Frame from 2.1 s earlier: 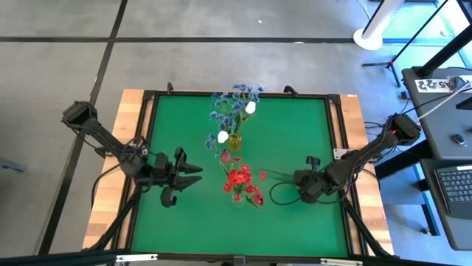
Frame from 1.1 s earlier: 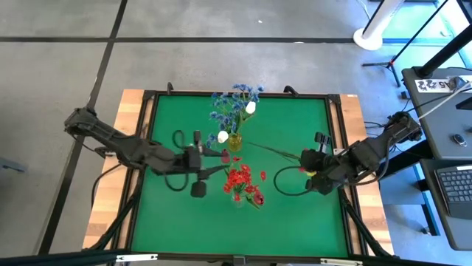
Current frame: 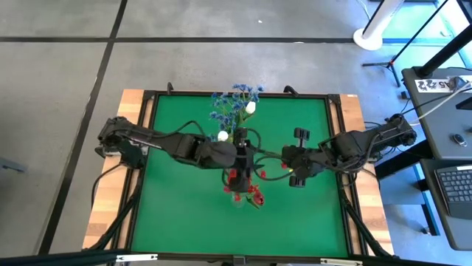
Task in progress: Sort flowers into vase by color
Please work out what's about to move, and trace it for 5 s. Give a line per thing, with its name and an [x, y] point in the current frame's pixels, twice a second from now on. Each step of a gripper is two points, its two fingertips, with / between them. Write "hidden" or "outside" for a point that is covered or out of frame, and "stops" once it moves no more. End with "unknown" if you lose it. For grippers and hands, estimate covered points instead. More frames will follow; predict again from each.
red poppy bunch: [277, 158] [275, 158] [272, 155] [273, 147] [275, 142] [267, 137] [258, 138] [250, 151] [253, 152] [264, 146] [267, 145]
robot's left gripper: [263, 153]/[263, 166] [262, 148]/[262, 160] [262, 150]/[262, 153] [262, 148]/[262, 148] [258, 145]/[258, 145] [251, 142]/[251, 142] [224, 150]/[224, 150] [214, 165]/[214, 165] [229, 160]/[229, 160] [240, 155]/[240, 155] [243, 154]/[243, 154]
robot's right gripper: [282, 158]/[282, 158] [278, 160]/[278, 160] [276, 160]/[276, 159] [277, 160]/[277, 154] [283, 156]/[285, 144] [296, 146]/[299, 136] [299, 149]/[303, 137] [292, 167]/[294, 155] [277, 168]/[275, 155] [262, 163]/[259, 151] [251, 164]/[249, 152]

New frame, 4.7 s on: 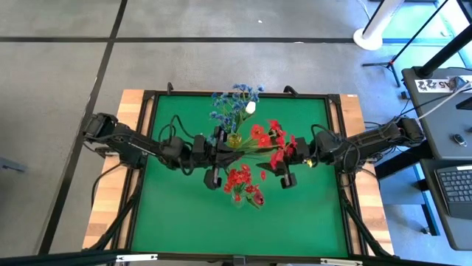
red poppy bunch: [265, 146] [268, 144] [269, 143] [274, 143] [282, 145] [290, 147] [285, 171] [286, 187] [259, 186] [259, 186] [256, 183]
robot's left gripper: [242, 153]/[242, 153] [244, 155]/[244, 155] [245, 157]/[244, 160] [228, 153]/[227, 167] [209, 143]/[214, 156] [209, 146]/[214, 156] [218, 166]/[220, 175] [219, 171]/[220, 177] stops
robot's right gripper: [258, 165]/[255, 152] [249, 162]/[247, 149] [246, 155]/[246, 154] [263, 147]/[263, 146] [290, 150]/[290, 150] [287, 160]/[287, 160] [271, 179]/[271, 179] [270, 194]/[270, 194] [253, 194]/[253, 194] [254, 200]/[252, 191] [263, 204]/[259, 183]

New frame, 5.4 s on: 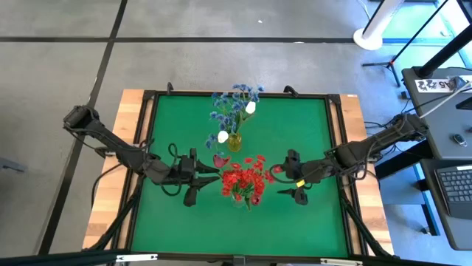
robot's left gripper: [219, 172]/[219, 178] [198, 159]/[197, 166] [192, 149]/[192, 149] [195, 137]/[195, 137] [180, 137]/[180, 137] [186, 146]/[186, 146] stops
robot's right gripper: [276, 194]/[274, 175] [280, 174]/[280, 158] [287, 159]/[287, 149] [295, 143]/[295, 140] [305, 144]/[305, 144] [297, 150]/[297, 149] [296, 140]/[296, 140] stops

